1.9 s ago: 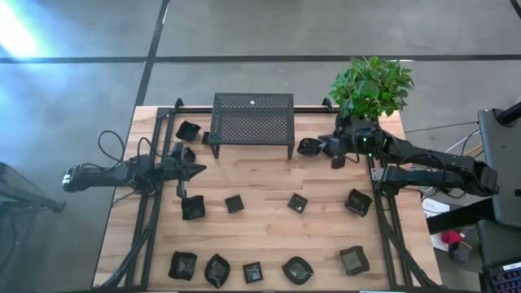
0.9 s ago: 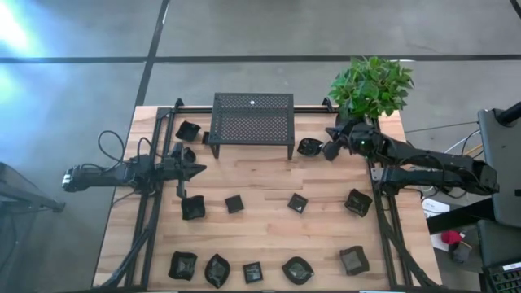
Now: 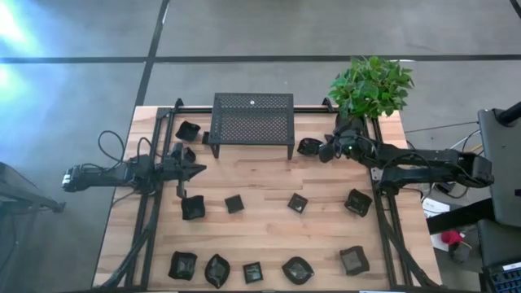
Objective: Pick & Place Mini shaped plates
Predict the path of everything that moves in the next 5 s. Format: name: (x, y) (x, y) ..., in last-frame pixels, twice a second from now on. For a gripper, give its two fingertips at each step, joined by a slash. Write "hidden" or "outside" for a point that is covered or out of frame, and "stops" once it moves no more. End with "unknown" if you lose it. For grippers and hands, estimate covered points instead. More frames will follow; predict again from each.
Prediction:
robot's right gripper: (324, 137)/(324, 137) (322, 137)/(322, 137) (324, 135)/(324, 135) (320, 136)/(320, 136) (319, 136)/(319, 136) (310, 144)/(310, 144) stops

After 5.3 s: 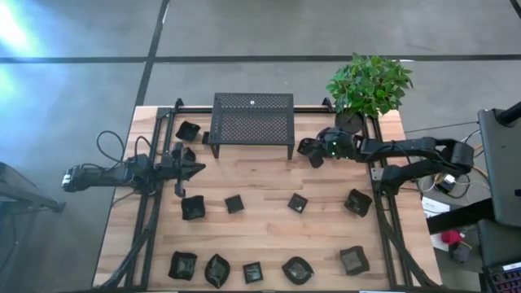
robot's right gripper: (312, 146)/(312, 146) (318, 141)/(319, 141) (320, 143)/(320, 143) (320, 143)/(320, 143) (322, 145)/(322, 145) (319, 145)/(319, 145) (312, 146)/(312, 146) (308, 145)/(308, 145) (302, 156)/(302, 156) (304, 171)/(304, 171) (305, 182)/(305, 182)

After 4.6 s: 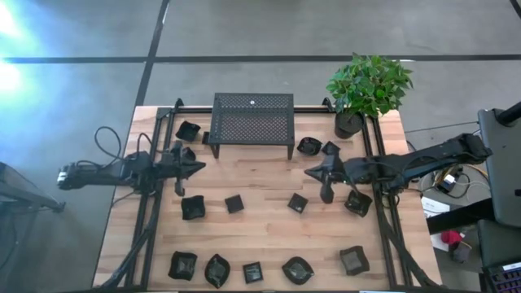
robot's left gripper: (207, 166)/(207, 166) (211, 167)/(211, 167) (211, 164)/(211, 165) (211, 164)/(211, 167) (211, 168)/(211, 168) (211, 172)/(211, 172) (207, 184)/(207, 184) (207, 189)/(207, 189) (202, 196)/(202, 196) (198, 195)/(198, 197) (196, 195)/(197, 197)

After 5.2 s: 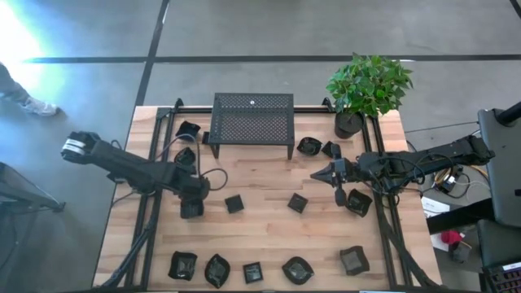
black wavy square dish: (192, 207) (192, 207) (193, 208) (193, 208) (198, 207) (203, 199) (204, 196) stops
robot's left gripper: (196, 195)/(196, 198) (197, 195)/(197, 197) (198, 194)/(198, 196) (199, 196)/(199, 199) (205, 197)/(205, 197) (213, 189)/(213, 189) (213, 189)/(213, 189) (215, 185)/(214, 188) (211, 175)/(211, 178) (197, 146)/(198, 149) (187, 127)/(189, 129)

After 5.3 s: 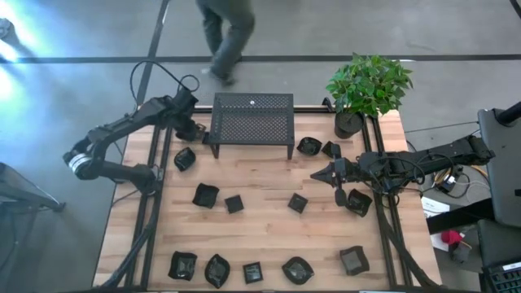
black wavy square dish: (188, 131) (188, 131) (187, 132) (187, 132) (187, 132) (187, 132) (185, 133) (179, 137) (176, 151) (181, 173) (191, 186)
robot's left gripper: (187, 125)/(189, 126) (190, 129)/(192, 130) (188, 133)/(190, 135) (191, 133)/(193, 135) (193, 134)/(195, 135) (193, 136)/(194, 137) (186, 134)/(186, 134) (179, 139)/(179, 139) (185, 156)/(185, 156) (195, 176)/(195, 176) (205, 193)/(205, 193)

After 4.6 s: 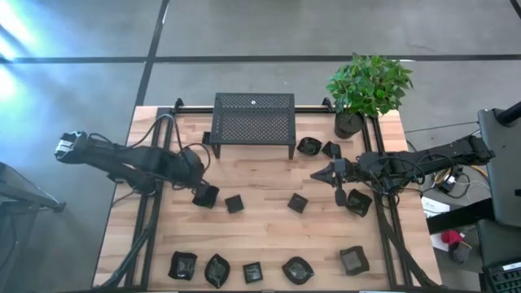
black wavy square dish: (182, 177) (194, 188) (199, 194) stops
robot's left gripper: (197, 178)/(197, 178) (206, 197)/(206, 197) (206, 201)/(206, 201) (208, 200)/(208, 200) stops

